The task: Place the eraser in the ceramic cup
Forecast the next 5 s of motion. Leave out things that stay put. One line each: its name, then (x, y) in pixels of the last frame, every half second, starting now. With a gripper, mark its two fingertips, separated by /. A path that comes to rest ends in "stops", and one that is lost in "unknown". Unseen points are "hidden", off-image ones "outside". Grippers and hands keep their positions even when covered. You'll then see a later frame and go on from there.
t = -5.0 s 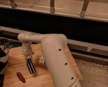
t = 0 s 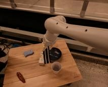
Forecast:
black eraser with white stripes: (47, 55) (48, 55) (48, 56) (49, 56) (50, 56) (51, 56) (51, 57) (52, 57) (53, 57) (54, 57) (54, 58)
robot's right gripper: (46, 50)/(47, 49) (47, 51)/(48, 51) (49, 54)/(50, 53) (51, 55)/(52, 55) (52, 56)/(53, 56) (52, 56)/(53, 56) (53, 55)/(54, 54) (53, 55)/(54, 54) (53, 55)/(54, 55) (53, 54)/(54, 54) (55, 52)/(56, 51)

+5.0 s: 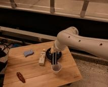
black eraser with white stripes: (54, 58) (54, 58) (54, 59) (54, 59) (54, 60) (54, 61) (54, 61) (54, 62) (54, 62) (54, 63) (53, 63)
robot's right gripper: (55, 52)/(56, 51) (55, 53)/(56, 53) (55, 54)/(56, 54) (54, 55)/(55, 54) (54, 55)/(55, 55) (55, 55)/(55, 55) (54, 56)/(55, 56) (54, 56)/(55, 56) (54, 57)/(55, 56) (53, 57)/(54, 57) (53, 57)/(54, 57)

